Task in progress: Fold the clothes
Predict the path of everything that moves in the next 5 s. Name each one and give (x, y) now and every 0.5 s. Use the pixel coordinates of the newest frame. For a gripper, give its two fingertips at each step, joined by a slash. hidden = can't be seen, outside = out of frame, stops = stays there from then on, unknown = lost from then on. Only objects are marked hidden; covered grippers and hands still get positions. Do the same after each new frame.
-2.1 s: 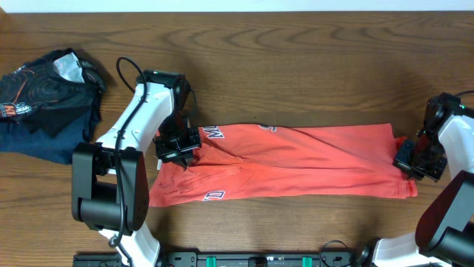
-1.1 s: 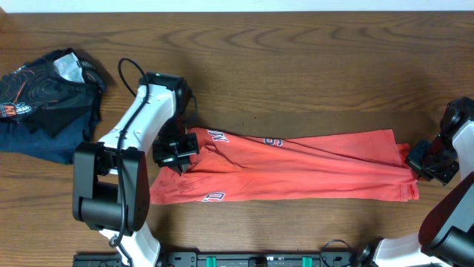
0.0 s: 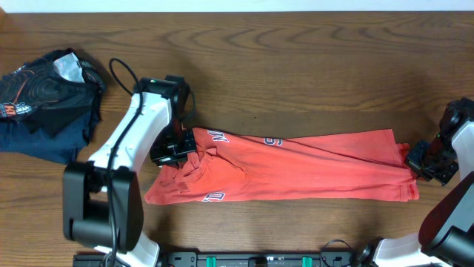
red t-shirt with lettering: (281, 167) (281, 167) (281, 167) (281, 167) (281, 167) (281, 167) (281, 166) (287, 165) (300, 163) (287, 164) (283, 164)
robot's left gripper: (180, 168)/(181, 168) (186, 162)/(186, 161) (166, 168)/(167, 167) (165, 171)/(166, 171) (158, 180)/(171, 174) (157, 180)/(172, 174) (157, 180)/(171, 175) (155, 168)/(169, 162) stops
robot's right gripper: (418, 177)/(418, 177) (417, 177)/(417, 177) (418, 173)/(418, 173) (413, 162)/(426, 171) (404, 158)/(428, 169) (389, 168)/(411, 179) (394, 168)/(394, 168) (423, 160)/(423, 160) (405, 133)/(405, 133) (348, 134)/(348, 134) (327, 144)/(327, 144)

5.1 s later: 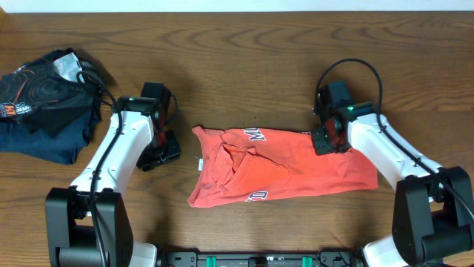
red t-shirt with lettering: (283, 164) (279, 166) (277, 168) (276, 168) stops
robot's right gripper: (324, 145)/(324, 145) (313, 153)/(313, 153) (328, 143)/(328, 143) (311, 149)/(311, 149) (301, 153)/(310, 150) (305, 121)/(322, 119) (290, 148)/(302, 145) (276, 174)/(291, 169) (276, 174)/(288, 168) (293, 171)/(309, 166) (296, 176)/(301, 175)

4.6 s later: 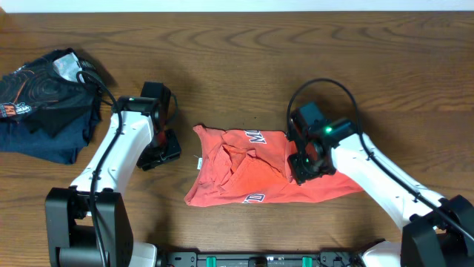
robot's left gripper: (154, 167)/(169, 161) (154, 167)/(169, 161) (154, 166)/(169, 161) (154, 166)/(169, 161) (154, 166)/(169, 161) (154, 166)/(169, 161) (155, 166)/(169, 160) (155, 166)/(169, 160) (154, 167)/(170, 160) (163, 166)/(181, 158) (181, 159)/(203, 153)
robot's right gripper: (293, 176)/(309, 171) (300, 176)/(300, 176) (294, 169)/(306, 167) (299, 164)/(309, 163) (302, 165)/(308, 164) (314, 185)/(314, 185) (299, 185)/(299, 185) (288, 181)/(298, 179) (299, 171)/(310, 170) (306, 171)/(315, 170) (305, 172)/(314, 171)

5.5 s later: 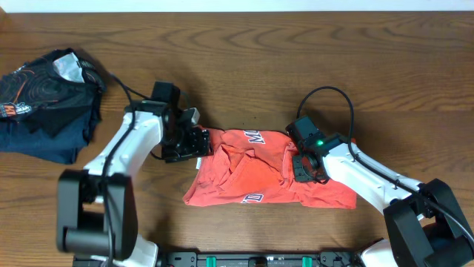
red t-shirt with lettering: (272, 169) (270, 170) (268, 171) (241, 164) (216, 156) (231, 158) (246, 160) (258, 161) stops
robot's left gripper: (190, 159)/(213, 155) (204, 168)/(227, 165) (212, 170)/(215, 169) (181, 161)/(182, 160) (151, 137)/(153, 137) (230, 139)/(232, 138) (261, 152)/(265, 153) (272, 152)/(279, 154) (218, 113)/(229, 113) (220, 138)/(229, 137) (226, 138)/(235, 137)
robot's right gripper: (304, 172)/(314, 171) (304, 172)/(314, 171) (305, 172)/(314, 171) (297, 154)/(311, 152) (324, 138)/(339, 139) (329, 138)/(344, 138) (330, 141)/(345, 142) (321, 136)/(337, 137) (291, 127)/(306, 125) (261, 141)/(272, 135) (293, 143)/(298, 142)

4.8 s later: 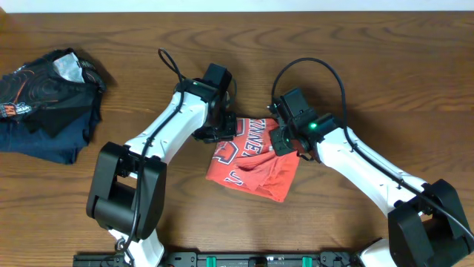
red t-shirt with lettering: (256, 158) (261, 159) (262, 160) (261, 160) (258, 161) (259, 162) (261, 162) (264, 163) (263, 163) (244, 155) (243, 154)
robot's left gripper: (222, 140)/(231, 139) (232, 144)/(241, 144) (233, 145)/(242, 145) (233, 145)/(242, 145) (233, 145)/(242, 145) (233, 145)/(242, 145) (223, 130)/(234, 129) (237, 149)/(248, 148) (225, 155)/(236, 155) (203, 133)/(216, 131) (196, 151)/(213, 147)
robot's right gripper: (281, 139)/(283, 138) (311, 143)/(318, 143) (296, 136)/(304, 135) (259, 156)/(266, 153) (293, 181)/(297, 179) (305, 163)/(308, 163) (296, 140)/(301, 140) (294, 159)/(297, 159) (291, 165)/(295, 164) (261, 165)/(267, 164) (286, 130)/(298, 130)

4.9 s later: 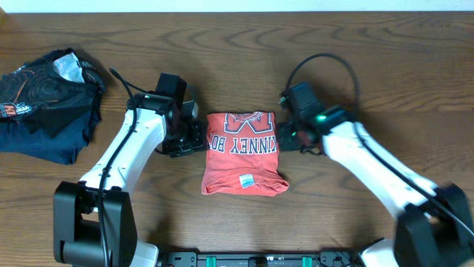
red t-shirt with lettering: (243, 154) (243, 154) (248, 154) (228, 143) (126, 83) (48, 80) (33, 93) (43, 40) (58, 53) (47, 83) (50, 96)
robot's left gripper: (193, 152)/(210, 148) (200, 169)/(221, 165) (220, 173)/(233, 170) (220, 161)/(220, 161) (119, 82)/(120, 82) (7, 73)/(8, 72) outside outside (23, 51)/(24, 50) (15, 98)/(16, 96) (15, 137)/(20, 117)
robot's right gripper: (280, 138)/(292, 137) (290, 133)/(303, 133) (290, 134)/(303, 134) (291, 136)/(304, 136) (292, 136)/(305, 136) (293, 138)/(306, 138) stops

